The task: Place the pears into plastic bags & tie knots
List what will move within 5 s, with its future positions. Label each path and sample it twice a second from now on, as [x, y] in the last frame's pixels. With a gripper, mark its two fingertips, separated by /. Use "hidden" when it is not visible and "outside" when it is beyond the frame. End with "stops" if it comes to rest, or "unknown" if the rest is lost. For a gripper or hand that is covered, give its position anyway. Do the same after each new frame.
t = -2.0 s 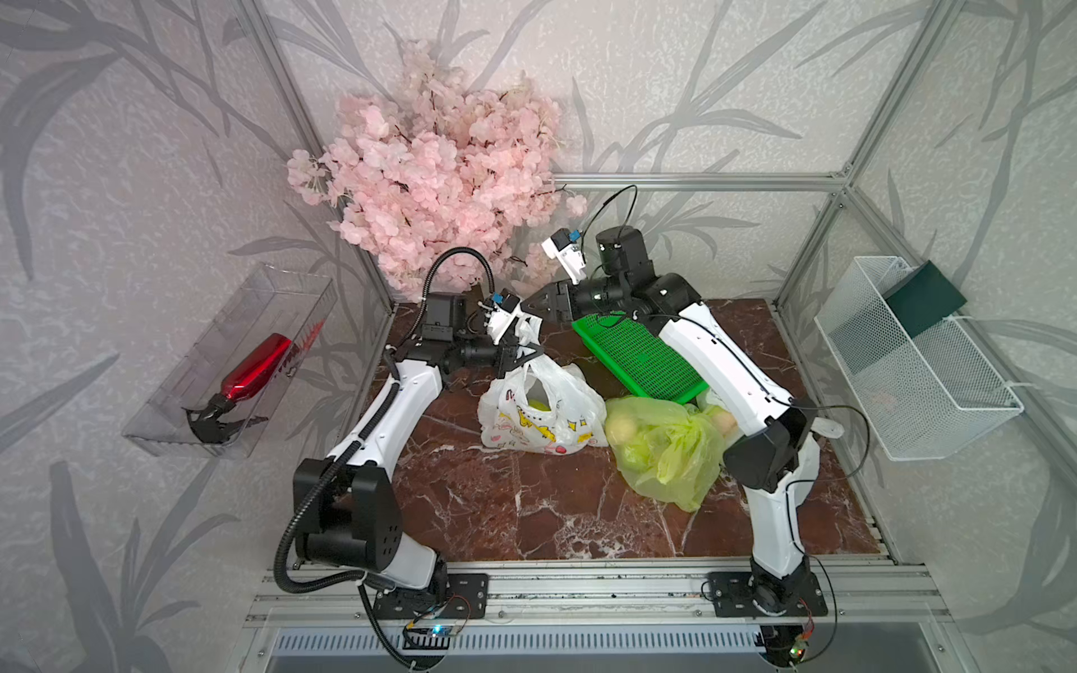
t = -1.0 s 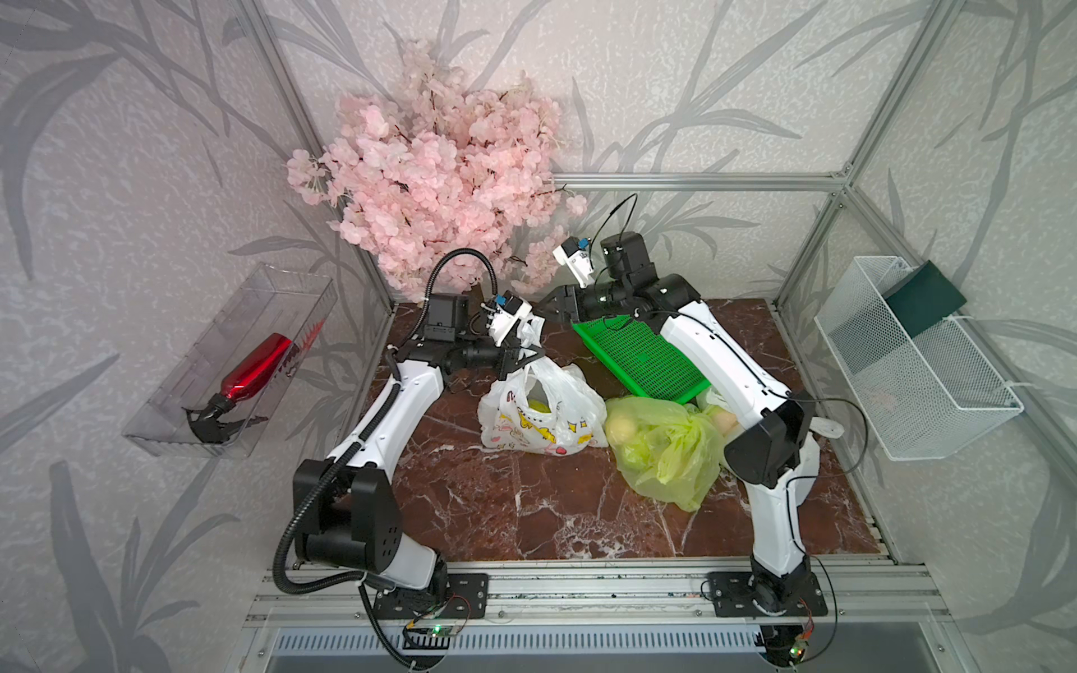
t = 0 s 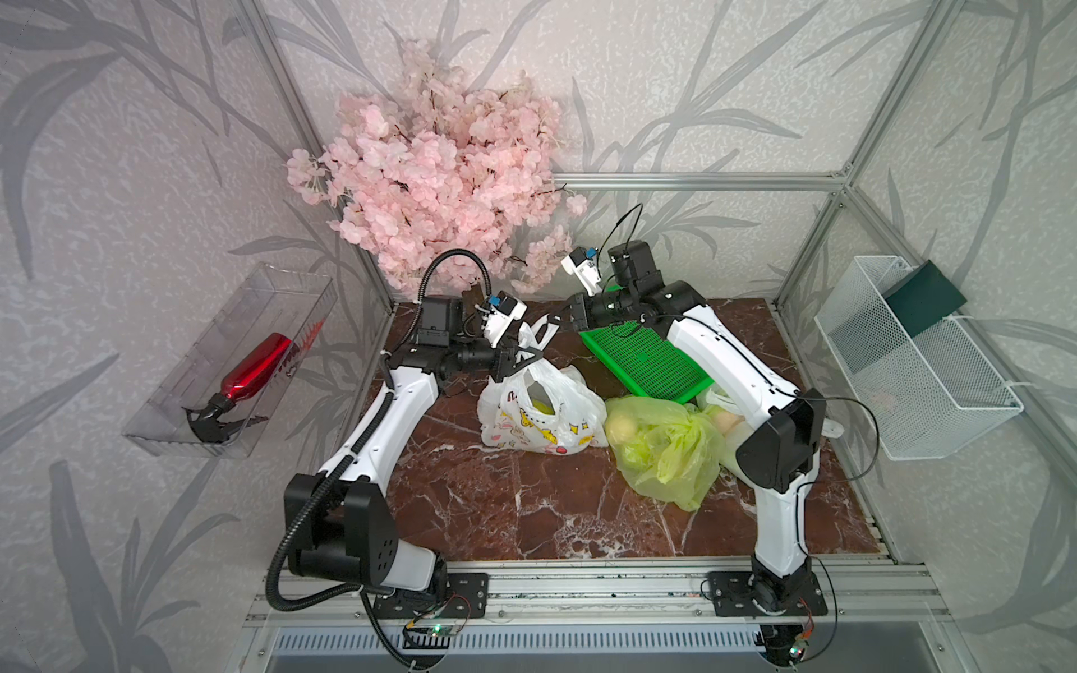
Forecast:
robot's right gripper: [549, 319]/[550, 319] [551, 330]/[552, 330] [529, 391]/[529, 391] [537, 380]/[538, 380] [530, 387]/[531, 387] [519, 393]/[520, 393] [548, 365]/[555, 363] [531, 394]/[545, 377] [534, 385]/[550, 369] [534, 385]/[548, 370] [532, 384]/[534, 382]

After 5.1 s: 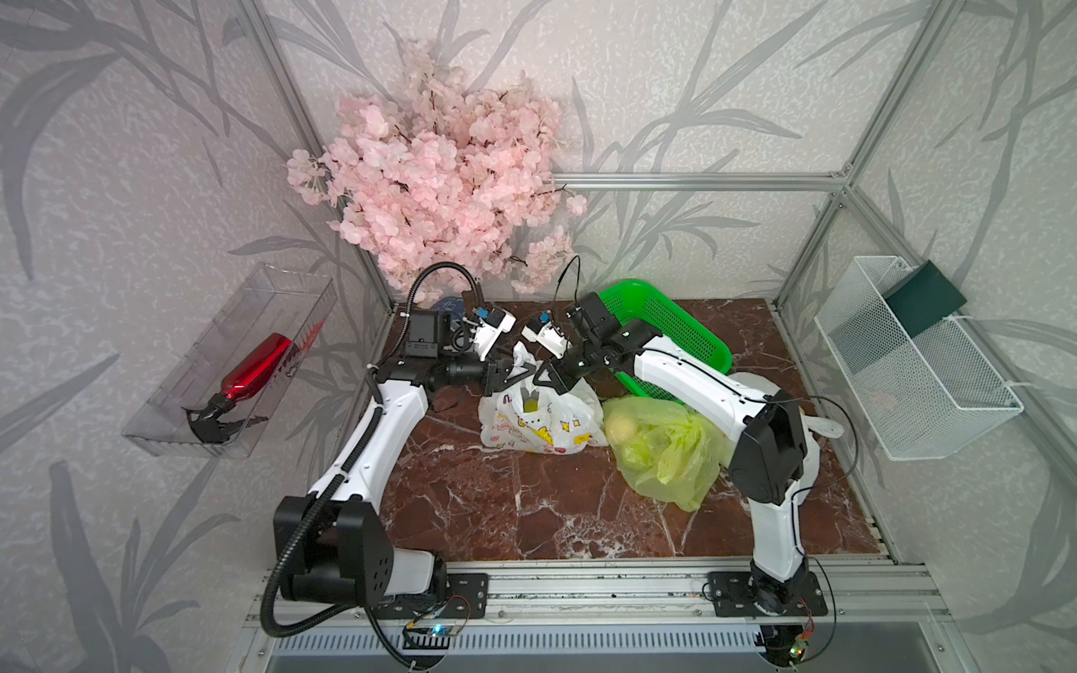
white printed plastic bag: [542, 411] [539, 412] [528, 418] [535, 381] [530, 397] [533, 397] stops
robot's left gripper: [530, 364]/[534, 369] [524, 377]/[534, 385] [550, 388]/[557, 397] [488, 351]/[510, 360] [512, 356]/[530, 366] [522, 362]/[522, 363] [538, 380]/[538, 380] [498, 368]/[515, 374] [519, 344]/[530, 341] [531, 342]/[536, 341] [528, 341]/[529, 341]
robot's right gripper: [534, 382]/[535, 381] [529, 365]/[530, 364] [519, 355]/[520, 354] [534, 332]/[535, 331] [534, 334]/[534, 333] [544, 343]/[545, 342] [527, 329]/[527, 328] [537, 328]/[537, 327] [535, 331]/[535, 330] [533, 332]/[534, 332] [544, 338]/[546, 335]

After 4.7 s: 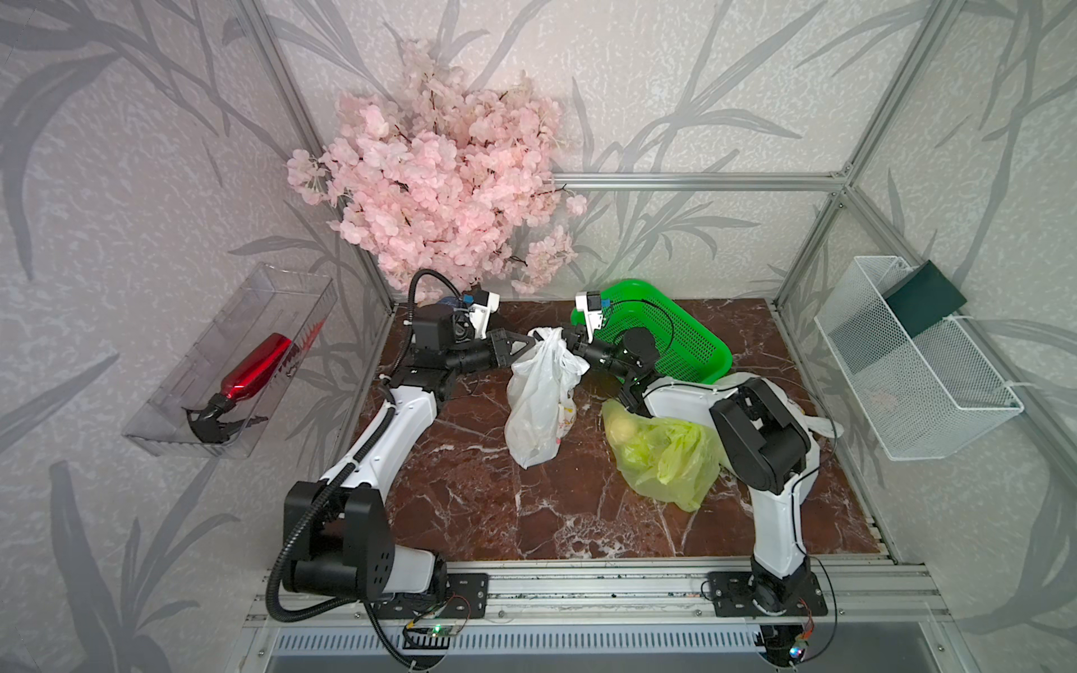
robot's left gripper: [534, 341]/[535, 341] [520, 338]/[521, 338] [516, 337]/[516, 336] [516, 337]/[516, 337] [516, 337]/[516, 337] [515, 338]/[515, 337] [474, 387]/[474, 387] [459, 400]/[460, 399] [418, 397]/[459, 381] [401, 397]/[444, 384] [411, 405]/[452, 394]
robot's right gripper: [534, 333]/[534, 332] [568, 342]/[573, 339] [569, 348]/[582, 341] [554, 366]/[565, 361] [555, 355]/[563, 353] [560, 352]/[561, 352] [614, 367]/[615, 367] [621, 377]/[626, 377] [683, 380]/[724, 377] [696, 396]/[739, 393] [694, 394]/[736, 391]

